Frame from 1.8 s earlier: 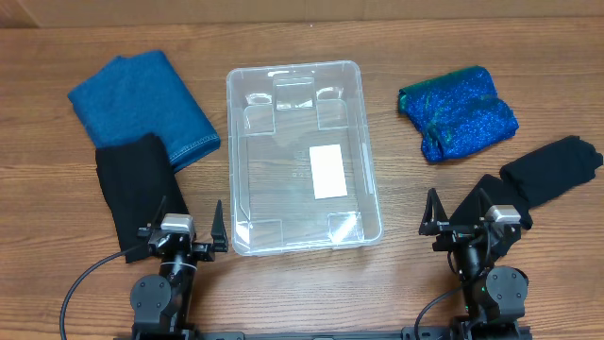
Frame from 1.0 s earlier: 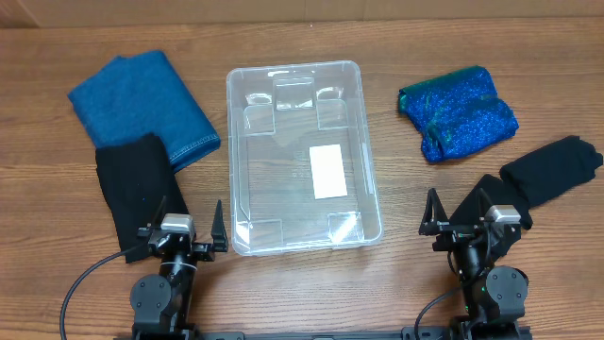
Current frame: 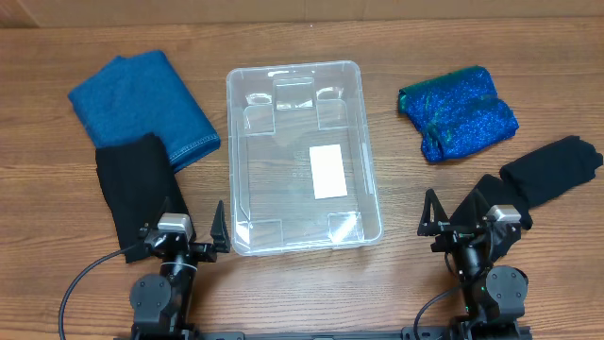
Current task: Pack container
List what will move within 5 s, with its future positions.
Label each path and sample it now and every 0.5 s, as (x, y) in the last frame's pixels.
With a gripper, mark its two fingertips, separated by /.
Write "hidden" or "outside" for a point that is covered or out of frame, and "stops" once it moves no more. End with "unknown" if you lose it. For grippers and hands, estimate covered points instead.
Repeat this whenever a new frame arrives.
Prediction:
blue-green sequined cloth: (459, 113) (459, 113) (459, 113) (445, 110) (371, 109) (322, 124) (306, 144) stops
robot's left gripper: (170, 200)/(220, 204) (146, 169)/(204, 168) (147, 162)/(205, 160) (150, 160)/(206, 158) (149, 161)/(206, 158) (149, 165)/(206, 162) (149, 165)/(206, 162) (150, 168)/(206, 165) (129, 179)/(187, 171) stops
robot's right gripper: (430, 192)/(472, 192) (473, 115)/(523, 136) (459, 125)/(485, 153) (462, 127)/(468, 136) (435, 70)/(438, 71) (312, 135)/(314, 133) (353, 97)/(405, 82) (387, 212)/(419, 218) (429, 165)/(473, 184) (560, 174)/(573, 216) (541, 176)/(542, 183)

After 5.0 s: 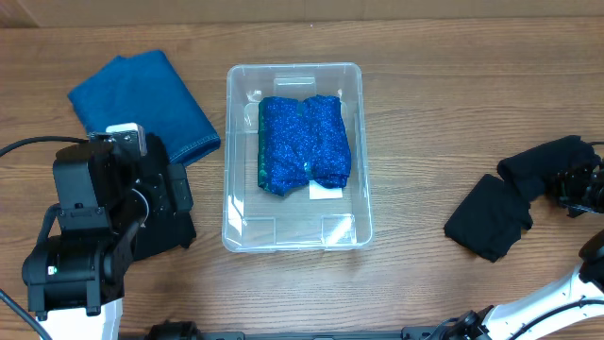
narrow folded black cloth: (547, 167) (475, 80) (400, 142) (325, 203) (310, 215) stops
small folded black cloth: (488, 217) (488, 217) (488, 217) (488, 217) (488, 217) (488, 217) (476, 183) (358, 185) (277, 206) (274, 213) (274, 211)
robot's right gripper: (541, 176)/(542, 183) (478, 86)/(479, 87) (318, 190)/(318, 188) (319, 226)/(314, 184) (550, 111)/(600, 145) (489, 211)/(507, 249) (491, 215)/(492, 217) (382, 119)/(384, 118) (298, 209)/(298, 207) (289, 193)/(301, 147) (297, 214)/(297, 214)

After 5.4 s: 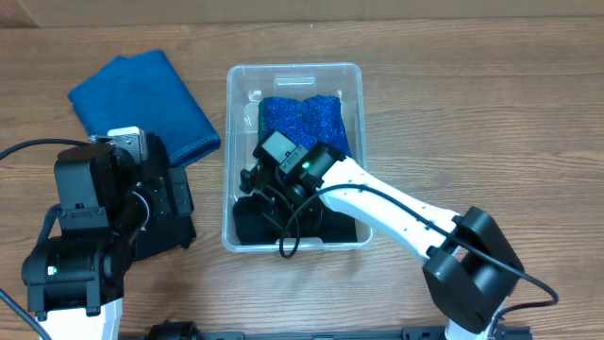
large folded black cloth: (143, 196) (143, 196) (143, 196) (149, 191) (193, 162) (296, 101) (273, 127) (270, 131) (270, 133) (267, 138) (265, 141)
robot's left gripper: (126, 185)/(184, 176) (127, 188)/(185, 179) (57, 223)/(84, 183) (143, 203)/(152, 193) (145, 152)/(147, 151) (290, 104)/(292, 103) (260, 127)/(265, 124) (219, 104)/(269, 94) (263, 102)/(264, 102) (254, 134)/(254, 134) (67, 124)/(119, 91)
robot's right gripper: (273, 226)/(273, 226) (291, 180)/(301, 171) (427, 103)/(486, 104) (421, 102)/(478, 104) (420, 102)/(477, 104) (420, 102)/(477, 104) (420, 102)/(477, 104) (416, 106)/(472, 107) stops

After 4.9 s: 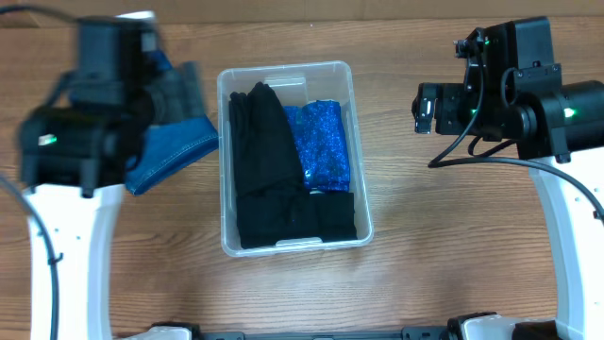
narrow folded black cloth: (310, 218) (310, 218) (310, 218) (310, 219) (310, 222) (310, 224) (310, 224) (307, 225) (305, 227) stops
folded blue jeans: (143, 120) (144, 120) (145, 119) (156, 114) (150, 96) (198, 105) (313, 141) (309, 151) (296, 159) (288, 164) (287, 167)
robot's left gripper: (127, 95)/(190, 82) (90, 181)/(114, 148) (99, 159)/(119, 134) (141, 126)/(147, 116) (144, 126)/(147, 122) (237, 91)/(243, 92) (303, 135)/(308, 136) (256, 156)/(269, 154) (245, 92)/(245, 92) (254, 146)/(254, 146) (278, 183)/(278, 183)
robot's right gripper: (415, 108)/(470, 110) (414, 109)/(469, 110) (414, 110)/(470, 109) (413, 110)/(468, 109) (413, 110)/(468, 109) (436, 113)/(494, 120) (453, 111)/(511, 123) stops

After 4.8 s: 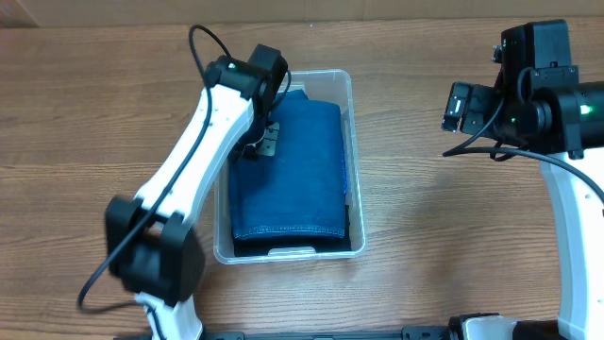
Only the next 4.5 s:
robot's left gripper: (251, 158)/(251, 158) (264, 235)/(264, 235) (111, 139)/(166, 114) (120, 258)/(177, 241) (122, 263)/(179, 247) (123, 263)/(179, 247) (125, 251)/(180, 236) (188, 197)/(237, 211) (176, 197)/(226, 205) (175, 198)/(225, 205)
robot's right gripper: (452, 111)/(510, 123) (451, 111)/(510, 123) (423, 77)/(476, 82) (447, 203)/(501, 208) (453, 219)/(506, 223) (429, 193)/(476, 191) stops

